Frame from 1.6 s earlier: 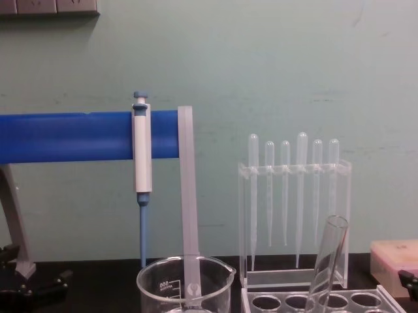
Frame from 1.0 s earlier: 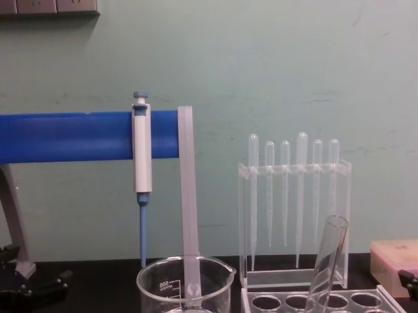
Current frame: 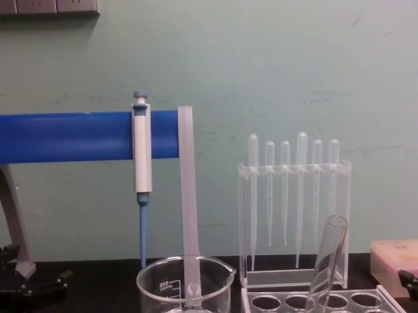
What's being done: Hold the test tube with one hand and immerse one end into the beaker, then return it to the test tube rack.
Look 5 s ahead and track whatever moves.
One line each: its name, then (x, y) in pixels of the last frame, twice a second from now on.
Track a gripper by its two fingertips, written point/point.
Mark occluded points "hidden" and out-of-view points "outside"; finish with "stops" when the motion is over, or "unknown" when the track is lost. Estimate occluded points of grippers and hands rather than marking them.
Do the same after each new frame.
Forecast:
robot's right gripper: (406, 278)/outside (406, 278)/outside outside outside (405, 279)/outside (335, 299)/(360, 252) (323, 273)/(349, 233) (304, 271)/(332, 236) (299, 277)/(328, 242) (301, 273)/(325, 245) (310, 264)/(320, 253)

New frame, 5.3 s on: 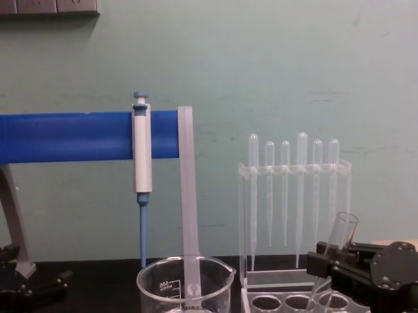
glass test tube: (327, 279) (324, 250) (308, 205) (258, 159) (210, 139) (196, 174) (197, 234) (195, 258) (194, 261) stops
robot's right gripper: (313, 262)/(320, 254) (313, 227)/(319, 220) (298, 173)/(304, 166) (259, 109)/(265, 105) (194, 98)/(200, 95) (180, 133)/(187, 128) (181, 202)/(187, 195) (179, 234)/(185, 224) (177, 238)/(183, 228) stops

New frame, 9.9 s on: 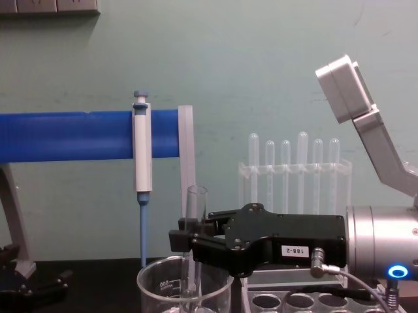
glass test tube: (193, 263) (193, 263) (193, 263) (193, 263) (193, 263) (193, 261) (185, 235) (191, 207) (205, 168) (244, 151) (315, 182)
robot's right gripper: (176, 240)/(183, 230) (176, 240)/(183, 230) (176, 240)/(183, 230) (176, 240)/(183, 230) (176, 240)/(183, 230) (176, 240)/(183, 230) (170, 210)/(176, 201) (173, 174)/(180, 166) (186, 136)/(192, 129) (226, 113)/(232, 107) (302, 143)/(307, 135)

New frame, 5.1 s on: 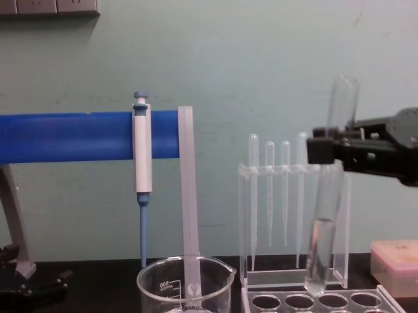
glass test tube: (330, 188) (335, 206) (330, 218) (324, 232) (318, 247) (317, 258) (317, 267) (319, 270) (320, 275) (319, 280) (320, 283)
robot's right gripper: (313, 152)/(317, 144) (326, 177)/(330, 168) (318, 185)/(322, 176) (313, 200)/(317, 191) (304, 222)/(309, 213) (302, 241)/(307, 231) (302, 248)/(307, 237) (305, 252)/(310, 241) (307, 258)/(312, 247) (303, 262)/(311, 245) (296, 271)/(314, 234)

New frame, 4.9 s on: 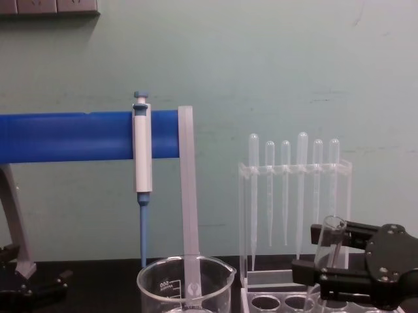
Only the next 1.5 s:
robot's right gripper: (298, 270)/(314, 237) (297, 223)/(320, 176) (360, 157)/(401, 119) (395, 231)/outside

